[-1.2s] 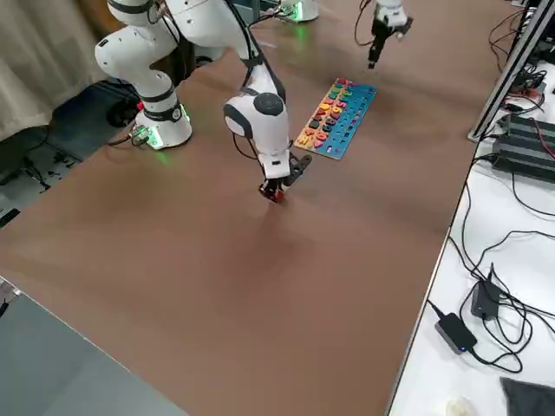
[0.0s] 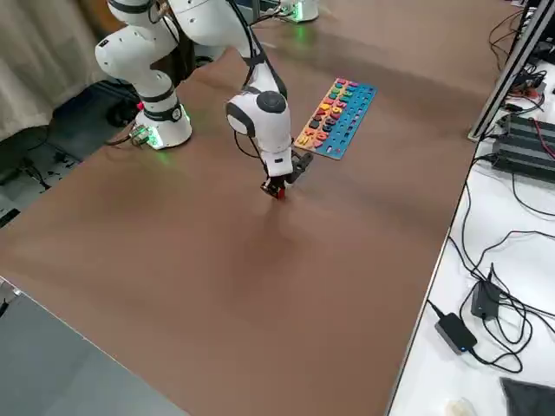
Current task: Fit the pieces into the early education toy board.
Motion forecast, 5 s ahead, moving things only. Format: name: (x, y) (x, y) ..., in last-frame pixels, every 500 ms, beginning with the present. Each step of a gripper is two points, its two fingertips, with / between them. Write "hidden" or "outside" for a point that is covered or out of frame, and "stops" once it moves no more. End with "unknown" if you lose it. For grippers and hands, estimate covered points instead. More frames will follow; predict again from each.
small red puzzle piece: (281, 194) (286, 184) (291, 173) (296, 163) (309, 143) (319, 135) (323, 140) (324, 143) (325, 146) stops
left gripper: (278, 198)/(284, 192) (284, 188)/(289, 181) (289, 177)/(294, 171) (294, 166)/(299, 160) (307, 147)/(312, 141) (318, 139)/(322, 132) (322, 143)/(326, 137) (323, 147)/(327, 141) (324, 150)/(328, 144) stops

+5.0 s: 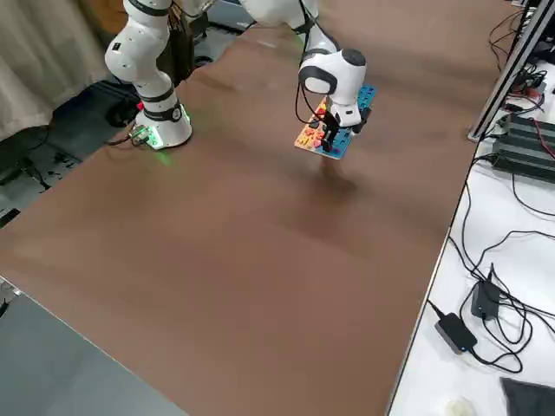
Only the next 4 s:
left gripper: (326, 152)/(330, 146) (326, 152)/(330, 146) (326, 153)/(330, 146) (326, 151)/(331, 143) (327, 148)/(331, 139) (321, 129)/(325, 121) (307, 89)/(310, 81) (303, 84)/(306, 76) (302, 89)/(306, 81)

